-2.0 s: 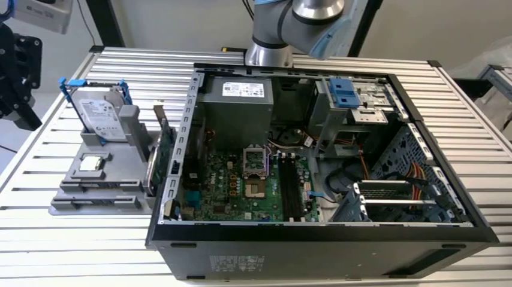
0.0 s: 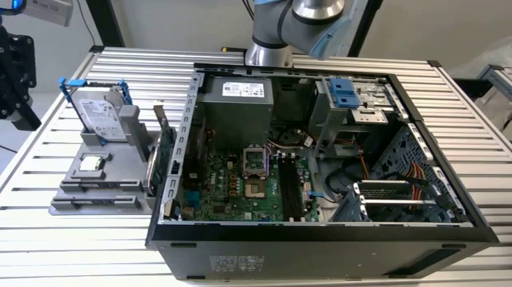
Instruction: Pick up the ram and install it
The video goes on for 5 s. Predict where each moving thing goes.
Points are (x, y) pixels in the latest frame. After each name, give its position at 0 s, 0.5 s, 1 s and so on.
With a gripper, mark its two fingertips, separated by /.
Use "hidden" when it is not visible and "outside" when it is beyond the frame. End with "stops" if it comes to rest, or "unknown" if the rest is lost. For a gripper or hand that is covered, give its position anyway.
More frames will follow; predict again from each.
gripper: (30, 130)/(36, 126) (30, 131)/(35, 126) (29, 131)/(35, 126) (29, 131)/(34, 126) (29, 131)/(34, 126) (27, 134)/(35, 123) (25, 138)/(37, 119) (25, 139)/(37, 119) (25, 140)/(38, 119) (27, 142)/(40, 121) (29, 143)/(42, 123)

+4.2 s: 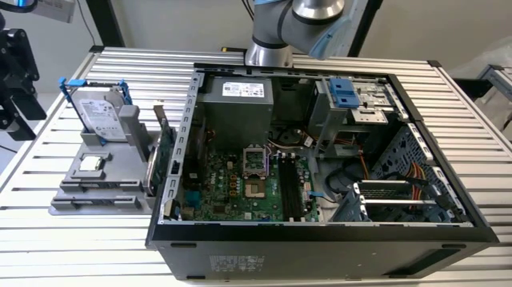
gripper: (26, 140)/(38, 120) (28, 142)/(41, 122) (30, 144)/(43, 124) (33, 146)/(45, 126) (35, 148)/(48, 128) (37, 150)/(50, 129) (39, 151)/(52, 131) (41, 152)/(53, 132) (43, 154)/(55, 133) (46, 156)/(57, 136) (49, 158)/(60, 138)

